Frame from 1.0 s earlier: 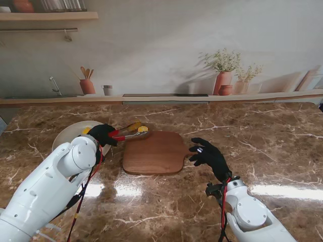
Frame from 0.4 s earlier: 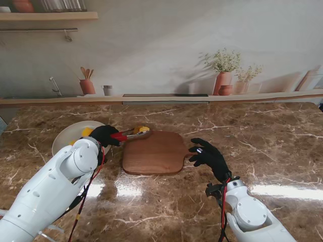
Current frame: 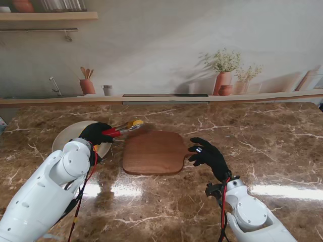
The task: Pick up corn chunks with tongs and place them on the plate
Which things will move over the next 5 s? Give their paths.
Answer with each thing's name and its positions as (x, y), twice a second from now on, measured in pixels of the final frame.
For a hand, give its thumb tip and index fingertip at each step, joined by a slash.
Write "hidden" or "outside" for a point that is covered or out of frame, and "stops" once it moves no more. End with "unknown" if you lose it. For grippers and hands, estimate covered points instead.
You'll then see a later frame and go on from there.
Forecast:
red-handled metal tongs: (119, 131) (74, 131) (55, 136) (59, 138) (72, 132) (117, 161) (133, 192) (135, 201) (134, 201) (132, 206) (132, 206)
yellow corn chunk: (138, 124) (94, 122) (70, 128) (72, 136) stops
left black-gloved robot hand: (113, 140)/(111, 127) (69, 142)/(65, 129) (49, 149)/(42, 136) (54, 151)/(47, 138) (65, 145)/(59, 130) (104, 173)/(107, 154) (122, 203)/(128, 183) (125, 210)/(131, 191) (122, 210)/(129, 189) (124, 204)/(129, 181) (131, 186)/(132, 162)

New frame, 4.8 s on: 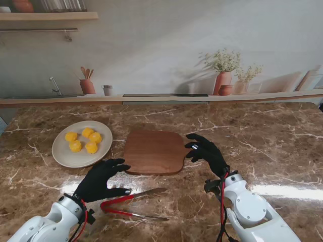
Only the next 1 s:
left black-gloved robot hand: (129, 192)/(130, 167) (135, 175)/(135, 153) (141, 158)/(140, 140)
right black-gloved robot hand: (193, 146)/(186, 136) (189, 149)/(187, 134) (186, 153)/(188, 131)

